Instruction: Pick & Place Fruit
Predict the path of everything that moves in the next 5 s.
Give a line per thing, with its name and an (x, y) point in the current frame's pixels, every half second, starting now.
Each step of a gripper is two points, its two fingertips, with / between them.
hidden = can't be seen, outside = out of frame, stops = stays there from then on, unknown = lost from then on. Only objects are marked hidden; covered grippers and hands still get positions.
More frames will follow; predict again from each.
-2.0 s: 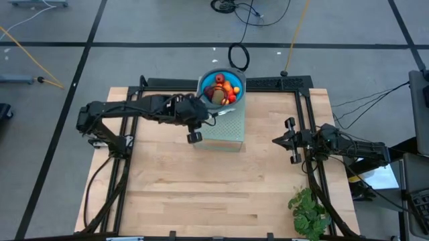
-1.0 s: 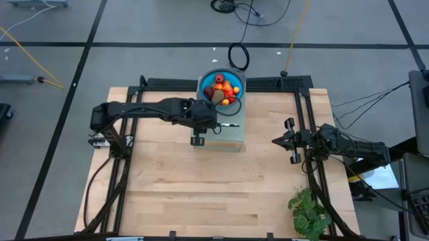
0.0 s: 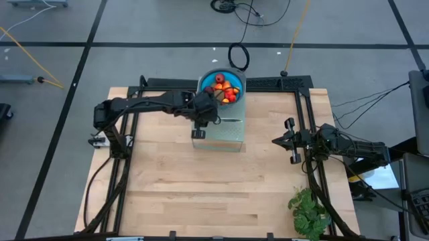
robot's left gripper: (208, 120)/(208, 122) (208, 119)/(208, 121) (208, 119)/(208, 121) (207, 119)/(207, 122) (208, 118)/(208, 122) (208, 116)/(208, 121) (196, 113)/(197, 118) (180, 124)/(182, 128) (179, 135)/(179, 136) (173, 135)/(173, 135) (174, 139)/(174, 139)

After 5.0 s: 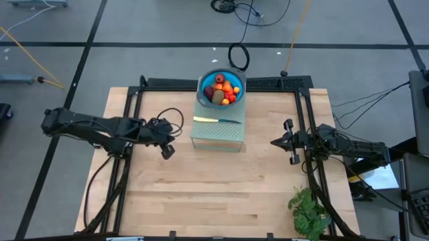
robot's left gripper: (174, 139)/(174, 139) (181, 135)/(181, 135) (187, 131)/(187, 131) (194, 131)/(194, 131) (195, 130)/(195, 130) (196, 132)/(196, 132) (197, 134)/(197, 134) (182, 130)/(182, 130) (178, 130)/(178, 130) (172, 133)/(172, 133) (169, 135)/(169, 135)

